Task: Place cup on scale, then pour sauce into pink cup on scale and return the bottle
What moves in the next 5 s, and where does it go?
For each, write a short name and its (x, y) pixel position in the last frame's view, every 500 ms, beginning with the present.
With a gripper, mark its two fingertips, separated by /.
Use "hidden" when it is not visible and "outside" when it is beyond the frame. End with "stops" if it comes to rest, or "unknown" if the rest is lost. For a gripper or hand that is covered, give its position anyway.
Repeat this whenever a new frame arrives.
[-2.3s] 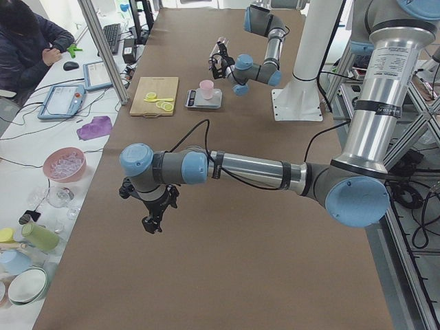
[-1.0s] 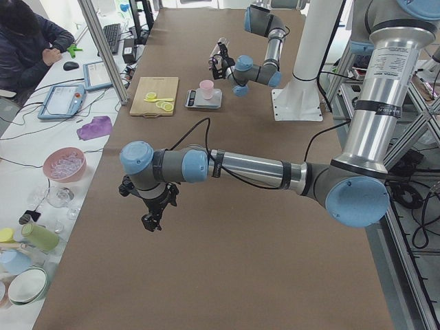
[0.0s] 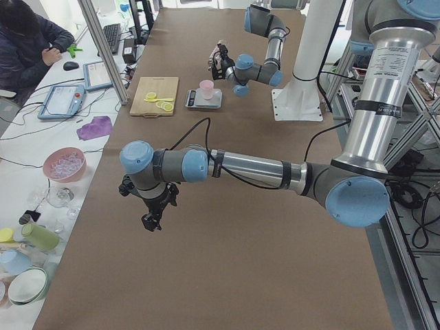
clear glass sauce bottle: (217, 52) (214, 56) (213, 56) (214, 53) (213, 50) (210, 42) (206, 34) (201, 28) (196, 26) (196, 28) (195, 31)
right gripper: (217, 45)/(223, 46) (215, 51)/(220, 50) (214, 53)/(219, 50) (214, 54)/(218, 49) (213, 53)/(217, 47) (209, 48)/(213, 42) (206, 42)/(210, 37) (201, 37)/(205, 33) (196, 35)/(200, 31) (196, 37)/(199, 33) (195, 40)/(197, 35)

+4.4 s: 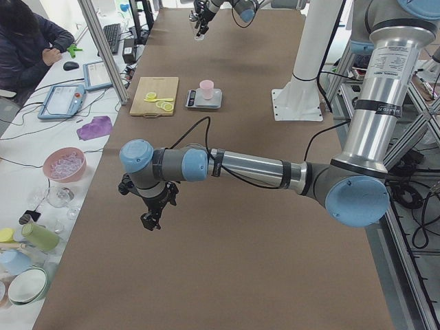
clear glass sauce bottle: (197, 27) (196, 30) (195, 33) (196, 35) (197, 37) (199, 38) stops
right gripper: (197, 36)/(199, 32) (196, 39)/(198, 35) (195, 41)/(196, 37) (196, 43)/(197, 39) (197, 44)/(198, 40) stops

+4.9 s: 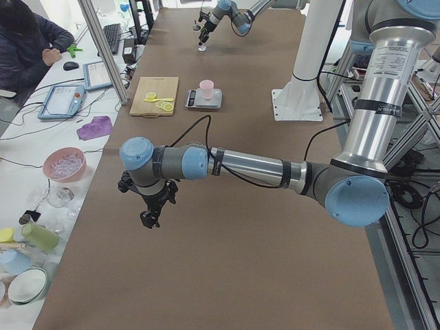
right gripper: (200, 45)/(201, 41) (200, 45)/(201, 41) (201, 46)/(201, 41) (204, 44)/(204, 39) (209, 42)/(208, 36) (214, 40)/(212, 33) (221, 35)/(220, 28) (218, 28)/(217, 22) (215, 22)/(214, 16) (212, 16)/(211, 11) (210, 12)/(209, 7)

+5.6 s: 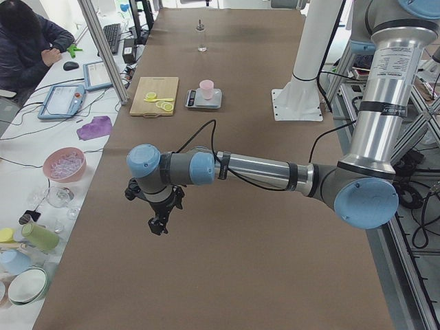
left gripper: (158, 234)/(167, 232) (162, 238)/(171, 236) (166, 239)/(175, 237) (170, 238)/(179, 236) (176, 239)/(184, 237) (182, 242)/(189, 240) (184, 244)/(192, 241) (184, 244)/(192, 241) (183, 243)/(190, 241) (180, 241)/(188, 239) (178, 240)/(186, 238)

